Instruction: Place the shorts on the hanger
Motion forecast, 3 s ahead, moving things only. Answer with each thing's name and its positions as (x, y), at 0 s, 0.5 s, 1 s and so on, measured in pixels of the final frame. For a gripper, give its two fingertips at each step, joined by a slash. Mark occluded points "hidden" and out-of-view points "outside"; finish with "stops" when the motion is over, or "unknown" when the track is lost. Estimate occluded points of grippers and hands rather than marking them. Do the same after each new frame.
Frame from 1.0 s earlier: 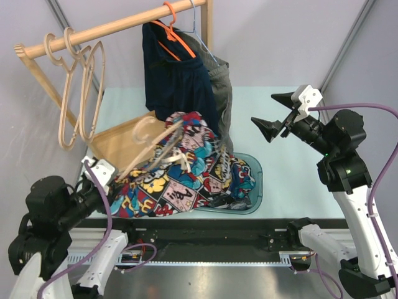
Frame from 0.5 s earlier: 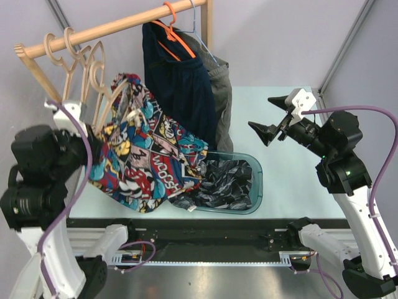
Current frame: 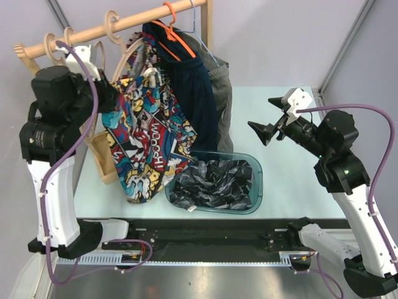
colorful comic-print shorts: (147, 126) (151, 123) (158, 112) (164, 107) (165, 104) stops
beige wooden hanger: (123, 59) (130, 51) (145, 44) (154, 39) stops
robot's left gripper: (115, 90)/(118, 90) (126, 83)/(129, 83) (148, 82)/(158, 81) (174, 72)/(189, 75) (177, 66)/(200, 72) (147, 99)/(170, 113) (141, 163)/(158, 179)
robot's right gripper: (249, 121)/(269, 99) (247, 121)/(267, 100) (247, 121)/(267, 101) (248, 122)/(267, 102) (250, 123)/(270, 102) (252, 134)/(272, 112) (251, 169)/(265, 149)

